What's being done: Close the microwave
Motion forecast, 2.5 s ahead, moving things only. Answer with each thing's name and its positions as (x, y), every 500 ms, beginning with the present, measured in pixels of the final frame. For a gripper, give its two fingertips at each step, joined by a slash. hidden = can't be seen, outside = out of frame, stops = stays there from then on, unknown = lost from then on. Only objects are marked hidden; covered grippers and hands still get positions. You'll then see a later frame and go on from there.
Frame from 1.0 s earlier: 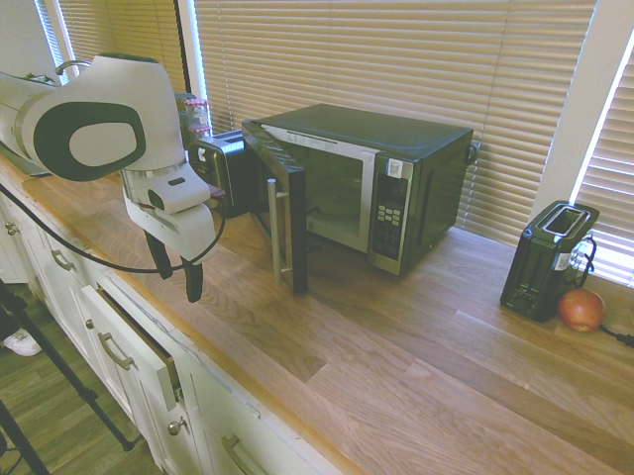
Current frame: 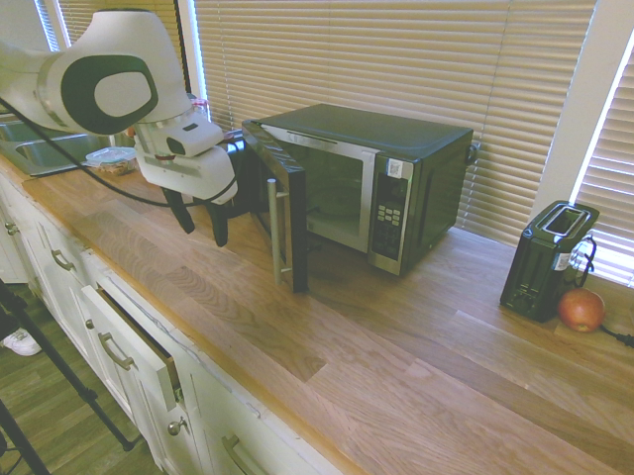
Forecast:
microwave door: (271, 201) (277, 200) (283, 200) (301, 196) (307, 193) (308, 193)
gripper: (222, 240)/(193, 229) (258, 205)/(230, 198) (289, 190)/(261, 184) (319, 179)/(292, 174) (324, 179)/(298, 173) (289, 188)/(261, 179)

